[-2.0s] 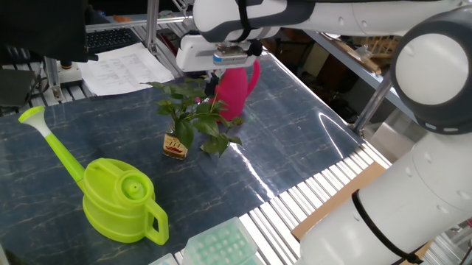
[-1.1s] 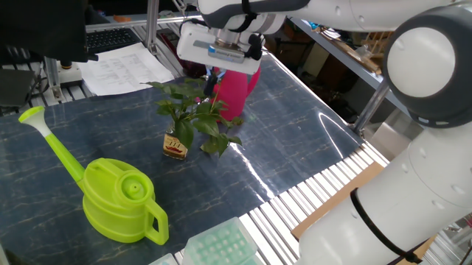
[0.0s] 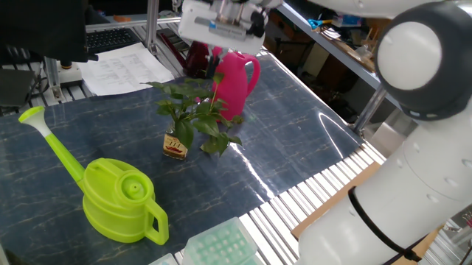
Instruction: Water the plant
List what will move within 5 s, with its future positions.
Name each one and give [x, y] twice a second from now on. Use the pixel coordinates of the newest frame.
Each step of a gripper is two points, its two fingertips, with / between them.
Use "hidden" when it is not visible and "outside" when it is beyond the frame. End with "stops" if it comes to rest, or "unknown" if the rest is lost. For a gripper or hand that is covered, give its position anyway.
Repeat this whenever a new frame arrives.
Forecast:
gripper: [209, 76]/[209, 76] [210, 67]/[210, 67] [210, 64]/[210, 64] [210, 63]/[210, 63] [210, 62]/[210, 62] [210, 62]/[210, 62] [215, 64]/[215, 64] [222, 62]/[222, 62] [227, 56]/[227, 56] [234, 52]/[234, 52] [240, 49]/[240, 49]

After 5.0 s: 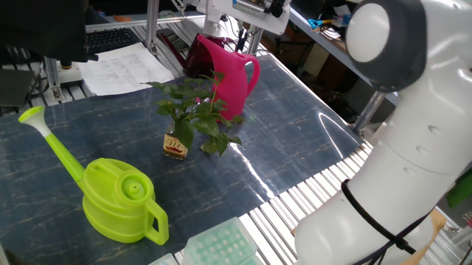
gripper: [239, 50]/[239, 50] [242, 47]/[242, 47] [245, 43]/[245, 43] [248, 39]/[248, 39] [251, 39]/[251, 39] [251, 42]/[251, 42] [251, 46]/[251, 46] stops

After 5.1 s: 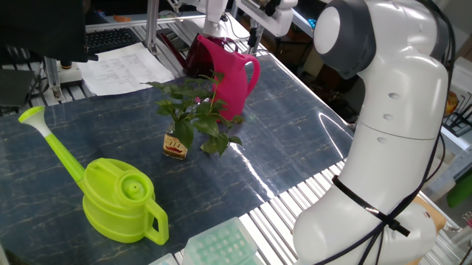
gripper: [251, 46]/[251, 46] [251, 48]/[251, 48] [253, 50]/[253, 50] [252, 51]/[252, 51] [252, 51]/[252, 51] [252, 51]/[252, 51] [260, 59]/[244, 45] [259, 65]/[241, 51] [257, 68]/[239, 54] stops

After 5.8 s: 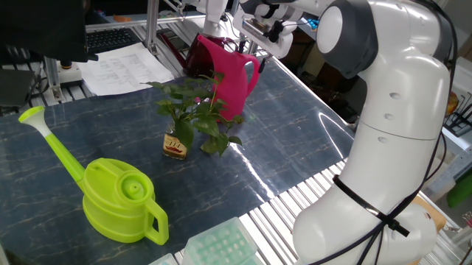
pink watering can: [232, 82] [233, 83] [234, 83] [235, 83] [236, 82] [241, 73] [244, 69] [246, 68] [244, 66] [245, 63] [244, 59]
gripper: [258, 72]/[240, 58] [258, 72]/[240, 58] [258, 72]/[240, 58] [251, 67]/[247, 63] [253, 64]/[249, 61] [260, 53]/[255, 49] [264, 49]/[259, 45] [265, 48]/[260, 44] [263, 45]/[259, 41] [263, 41]/[258, 37] [261, 37]/[257, 34]

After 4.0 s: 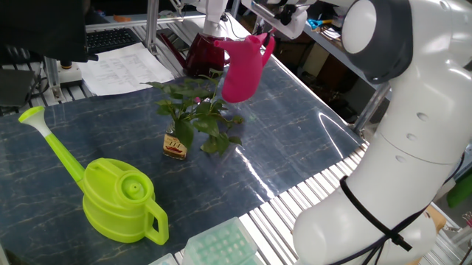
pink watering can: [244, 66] [245, 63] [244, 59] [243, 59] [240, 60] [239, 60] [239, 60] [240, 60] [242, 51] [249, 42] [253, 39]
gripper: [263, 45]/[259, 42] [263, 41]/[258, 38] [262, 38]/[257, 35] [261, 37]/[256, 34] [260, 37]/[255, 34] [258, 38]/[253, 35] [258, 38]/[253, 35] [258, 38]/[253, 35] [261, 33]/[255, 29] [270, 19]/[264, 15] [274, 15]/[268, 11]

